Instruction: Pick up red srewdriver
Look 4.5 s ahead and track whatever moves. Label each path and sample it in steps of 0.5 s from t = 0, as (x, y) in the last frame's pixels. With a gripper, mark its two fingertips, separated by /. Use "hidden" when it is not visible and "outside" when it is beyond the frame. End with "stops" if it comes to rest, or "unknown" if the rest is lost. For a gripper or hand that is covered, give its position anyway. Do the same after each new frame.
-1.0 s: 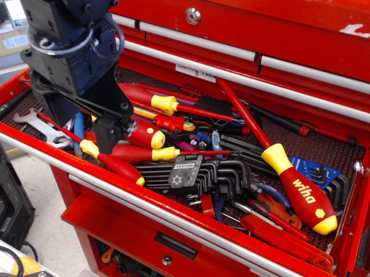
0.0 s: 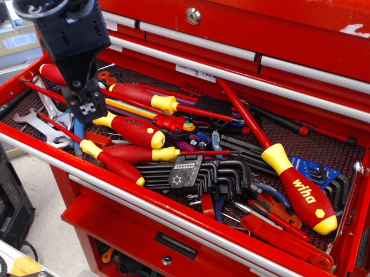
red screwdriver with thick handle: (163, 102) (163, 102) (163, 102) (163, 102) (163, 102) (171, 99) (171, 95) (164, 89) (157, 82) (126, 43)
black robot gripper: (94, 120)/(94, 96) (109, 100)/(114, 65) (129, 88)/(138, 58) (145, 93)/(154, 63) (158, 103)/(165, 75) (162, 110)/(169, 83) (165, 107)/(170, 88) (161, 97)/(166, 80) (157, 87)/(161, 72) (122, 47)/(129, 32)

